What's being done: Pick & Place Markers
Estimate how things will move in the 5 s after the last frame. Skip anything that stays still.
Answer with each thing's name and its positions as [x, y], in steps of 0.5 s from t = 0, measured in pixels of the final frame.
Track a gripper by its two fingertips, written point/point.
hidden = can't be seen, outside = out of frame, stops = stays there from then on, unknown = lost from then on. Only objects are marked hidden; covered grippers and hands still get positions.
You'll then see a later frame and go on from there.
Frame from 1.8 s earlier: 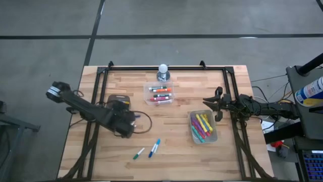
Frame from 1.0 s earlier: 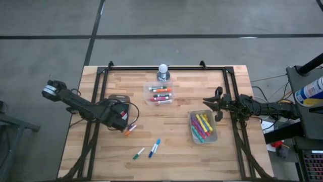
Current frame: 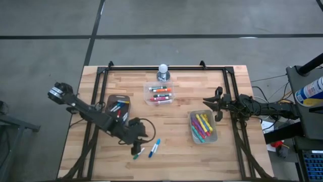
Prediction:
robot's left gripper: [148, 137]/[148, 141] [142, 134]/[142, 138] [136, 131]/[137, 135] [129, 134]/[130, 138] [125, 129]/[127, 133] [126, 130]/[128, 134] [128, 136]/[129, 141] [131, 136]/[132, 140] [133, 139]/[134, 142] [131, 141]/[130, 143] [124, 131]/[124, 133]

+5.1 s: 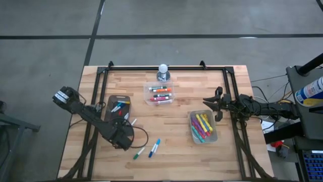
robot's left gripper: [124, 129]/[124, 132] [124, 124]/[124, 127] [129, 123]/[130, 126] [131, 127]/[132, 129] [128, 124]/[129, 127] [129, 122]/[130, 127] [131, 125]/[132, 130] [131, 129]/[132, 133] [132, 134]/[132, 134] [130, 131]/[130, 132] [126, 110]/[126, 110]

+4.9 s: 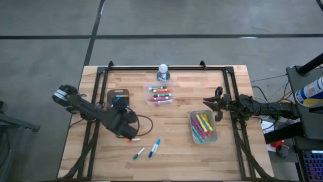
orange-capped white marker: [133, 140] [133, 140] [133, 140] [133, 140] [133, 140] [133, 140] hidden [133, 140] [132, 136] [132, 132] [128, 121]
robot's left gripper: [127, 112]/[127, 113] [119, 105]/[119, 106] [116, 102]/[116, 104] [116, 101]/[117, 105] [124, 106]/[126, 110] [137, 132]/[138, 137] [134, 141]/[134, 146] [133, 138]/[134, 142] [132, 135]/[132, 139] [132, 137]/[132, 138] [127, 121]/[127, 122]

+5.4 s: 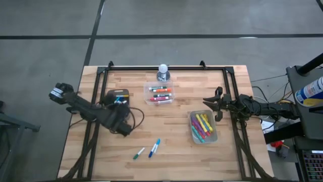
green-capped white marker: [139, 154] [139, 154] [139, 154] [139, 154] [139, 154] [139, 154] [139, 154] [138, 154] [137, 157] [134, 160] [134, 161]
robot's left gripper: [119, 104]/[120, 105] [115, 98]/[116, 100] [118, 101]/[119, 102] [119, 100]/[120, 104] [127, 111]/[128, 115] [140, 142]/[140, 147] [141, 147]/[142, 151] [141, 147]/[142, 151] [141, 146]/[142, 150] [136, 154]/[134, 159] [134, 159]/[132, 163]

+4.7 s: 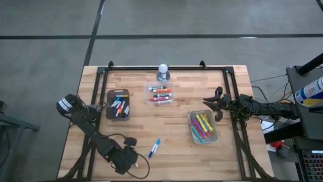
green-capped white marker: [133, 161] [134, 161] [134, 158] [134, 155] [132, 142] [125, 117] [120, 112] [116, 113] [113, 113] stops
robot's left gripper: [135, 156]/[133, 160] [134, 158]/[132, 163] [133, 156]/[131, 161] [134, 156]/[134, 157] [131, 143]/[131, 144] [123, 117]/[123, 118] [113, 102]/[114, 103] [113, 101]/[114, 103] [121, 104]/[122, 107] [144, 131]/[145, 134] [151, 148]/[151, 152]

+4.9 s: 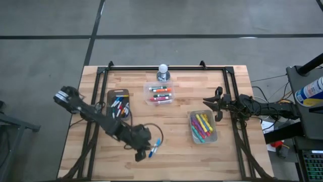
dark-blue-capped white marker: [152, 151] [152, 151] [154, 152] [155, 153] [154, 153] hidden hidden [139, 143] hidden hidden hidden
robot's left gripper: [150, 145]/[150, 149] [152, 146]/[153, 150] [151, 144]/[152, 148] [151, 142]/[152, 146] [154, 146]/[156, 150] [152, 145]/[153, 148] [149, 143]/[149, 146] [139, 140]/[139, 144] [137, 138]/[135, 141] [140, 136]/[141, 140] [139, 138]/[141, 141]

